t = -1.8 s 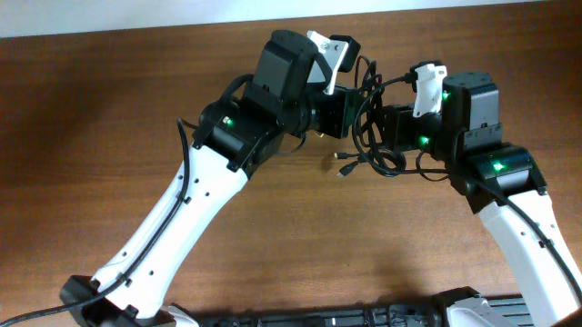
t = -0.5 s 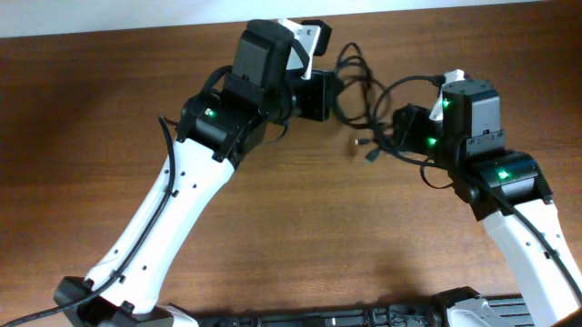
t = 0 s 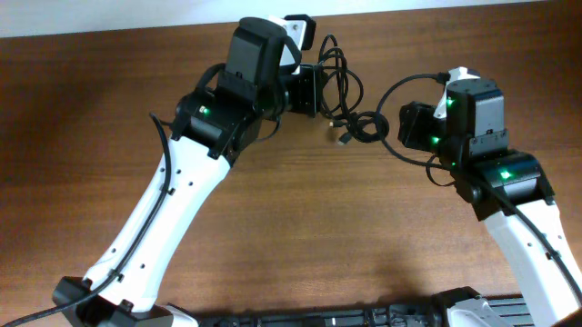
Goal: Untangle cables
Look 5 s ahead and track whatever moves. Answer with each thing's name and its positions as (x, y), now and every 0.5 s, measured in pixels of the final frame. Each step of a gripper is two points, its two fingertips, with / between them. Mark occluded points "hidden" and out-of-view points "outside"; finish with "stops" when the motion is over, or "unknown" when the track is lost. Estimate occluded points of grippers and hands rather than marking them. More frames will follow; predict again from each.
black cable with large plugs: (358, 114) (388, 145) (384, 145) (380, 145) (376, 145) (318, 116) (351, 121) (376, 149) (377, 151) (379, 154) (380, 147)
thin black cable: (342, 86) (370, 109) (362, 107) (354, 104) (346, 102) (300, 95) (327, 91) (362, 116) (363, 115) (364, 114) (376, 105)
long thin black cable: (344, 94) (372, 118) (365, 116) (358, 114) (351, 112) (301, 106) (329, 102) (359, 127) (356, 127) (353, 126) (369, 117)
robot's left gripper: (324, 78)/(324, 78) (355, 101)/(355, 101) (356, 101)/(356, 101) (317, 90)/(317, 90) (302, 94)/(302, 94) (287, 88)/(287, 88) (316, 85)/(316, 85) (346, 102)/(346, 102) (355, 113)/(355, 113) (291, 75)/(333, 99) (299, 104)/(335, 133)
robot's right gripper: (402, 110)/(427, 115) (371, 115)/(394, 108) (381, 112)/(381, 111) (377, 114)/(377, 114) (395, 120)/(395, 120) (410, 114)/(434, 121) (386, 115)/(416, 112) (367, 120)/(395, 110) (379, 115)/(379, 115) (377, 109)/(378, 109) (381, 105)/(381, 106)

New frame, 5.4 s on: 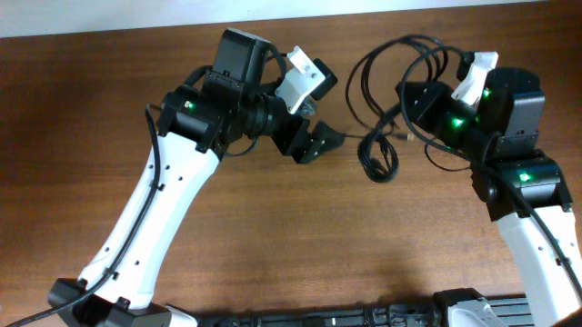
black cable with large plugs: (383, 136) (382, 117) (380, 114) (381, 107) (373, 94) (372, 88) (381, 94) (382, 99) (376, 100) (374, 97) (371, 96)
thin black cable: (393, 89) (394, 69) (392, 65) (390, 64) (392, 65) (400, 65) (410, 69) (412, 78) (406, 76) (391, 65) (376, 59)
long thin black cable: (384, 100) (385, 80) (385, 76) (383, 73) (383, 73) (386, 76) (390, 84) (392, 90) (387, 89) (378, 79) (365, 72)
robot's left gripper: (316, 110)/(342, 141) (341, 121)/(366, 148) (352, 130)/(362, 137) (356, 127)/(358, 128) (350, 109)/(352, 110) (346, 95)/(347, 95) (362, 100)/(363, 101) (372, 105)/(373, 106) (347, 84)/(347, 84) (293, 50)/(306, 43) (308, 96)/(335, 91)
robot's right gripper: (400, 86)/(400, 87) (394, 64)/(394, 65) (391, 59)/(391, 59) (391, 59)/(391, 59) (380, 81)/(401, 92) (377, 99)/(403, 105) (371, 103)/(395, 106) (380, 109)/(381, 109) (380, 110)/(380, 110) (400, 119)/(400, 119) (386, 99)/(386, 99)

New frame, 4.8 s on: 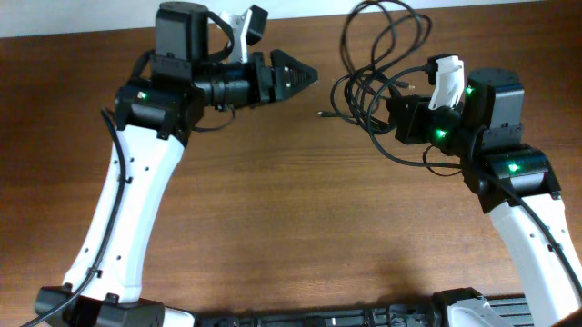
black cable with large plugs: (373, 95) (369, 96) (368, 97) (374, 104) (371, 115) (359, 121) (357, 122) (358, 122) (361, 121) (363, 121) (371, 117)
thin black cable: (382, 59) (368, 58) (357, 57) (352, 65) (336, 80) (321, 89) (316, 94) (314, 98) (313, 98) (313, 98) (320, 98)
long thin black cable: (372, 73) (356, 70) (342, 69) (333, 81) (318, 97) (306, 114) (303, 119) stops
robot's left gripper: (294, 83)/(316, 76) (329, 111)/(360, 111) (329, 128)/(343, 177) (363, 128)/(347, 185) (363, 123)/(347, 181) (357, 123)/(344, 174) (350, 141)/(345, 161) (347, 151)/(347, 151) (350, 144)/(350, 144) (325, 131)/(325, 131) (296, 134)/(299, 151)
robot's right gripper: (390, 102)/(390, 102) (383, 95)/(384, 95) (381, 96)/(381, 96) (393, 98)/(393, 98) (383, 109)/(383, 109) (367, 114)/(367, 114) (367, 114)/(367, 114) (367, 114)/(367, 114) (370, 112)/(370, 112) (376, 107)/(376, 107) (391, 98)/(392, 98)

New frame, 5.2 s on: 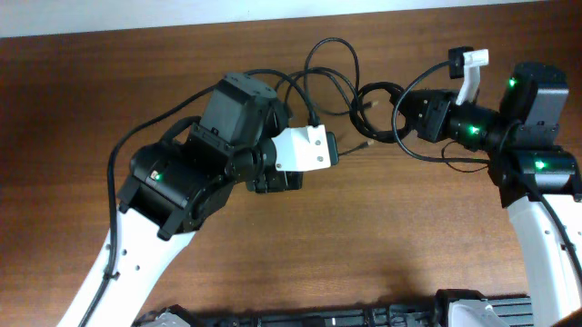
black cable with large plugs: (376, 114) (370, 117) (371, 118) (370, 119) (369, 120) (370, 123) (373, 123) (375, 122) (377, 120) (384, 128) (381, 125)
thin black cable: (326, 98) (322, 107) (327, 111) (331, 125) (333, 133) (334, 137) (333, 140) (333, 142) (332, 141) (345, 182) (347, 181)
long thin black cable: (308, 118) (306, 129) (309, 132) (314, 137) (316, 139) (317, 141) (317, 141) (318, 142) (318, 145) (332, 165) (333, 168)
robot's left gripper: (293, 120)/(301, 165) (320, 113)/(327, 175) (351, 120)/(350, 173) (371, 136)/(365, 182) (370, 146)/(367, 169) (369, 156)/(369, 156) (367, 158)/(367, 158) (322, 168)/(322, 168) (295, 158)/(295, 176) (309, 136)/(309, 196) (316, 123)/(320, 184)
robot's right gripper: (394, 97)/(394, 97) (385, 101)/(385, 101) (384, 100)/(384, 100) (383, 102)/(383, 102) (381, 105)/(381, 105) (380, 107)/(380, 107) (383, 103)/(383, 103) (390, 95)/(390, 95) stops

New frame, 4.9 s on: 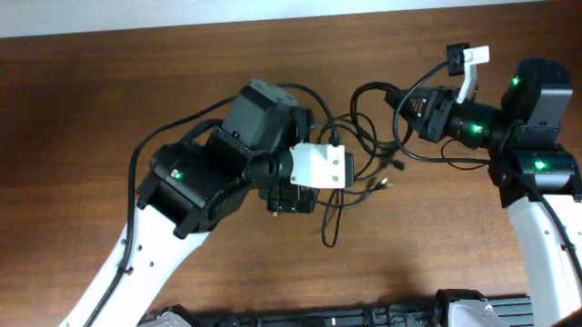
black cable with large plugs: (381, 125) (383, 124) (395, 132) (409, 144) (416, 145) (416, 146) (410, 149) (408, 123) (434, 103) (445, 80) (449, 81)
thin black cable: (346, 182) (348, 179) (364, 176) (386, 173) (387, 174) (387, 174) (387, 175) (390, 163) (394, 154) (393, 147) (394, 152)
long thin black cable: (333, 169) (334, 165) (343, 163) (356, 162) (356, 162) (356, 162) (357, 162) (356, 159) (357, 159) (359, 158) (366, 166)
robot's left gripper: (315, 128)/(316, 189) (263, 74)/(302, 122) (202, 64)/(257, 84) (176, 65)/(234, 73) stops
robot's right gripper: (389, 95)/(389, 95) (392, 87)/(392, 87) (447, 52)/(447, 52) (445, 65)/(467, 60) (422, 102)/(447, 102) (425, 122)/(448, 121) (411, 161)/(421, 160) (415, 126)/(415, 126) outside outside outside

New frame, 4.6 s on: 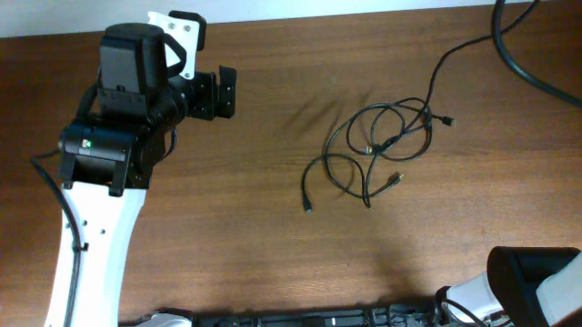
black cable with large plugs: (446, 74) (450, 83) (455, 91) (455, 91) (455, 90) (461, 78) (468, 84) (469, 97) (507, 157) (541, 205) (561, 219)
thin black cable: (393, 145) (394, 153) (395, 162) (395, 162) (392, 162) (374, 164) (335, 136) (313, 154) stops
long thin black cable: (359, 158) (367, 168) (376, 178) (376, 178) (376, 179) (379, 173) stops
robot's left gripper: (177, 66)/(234, 75) (177, 66)/(234, 75) (258, 113)/(294, 141) (345, 156)/(347, 198) (376, 184)/(374, 197) (372, 194)/(372, 194) (309, 115)/(309, 115) (299, 117)/(299, 117) stops

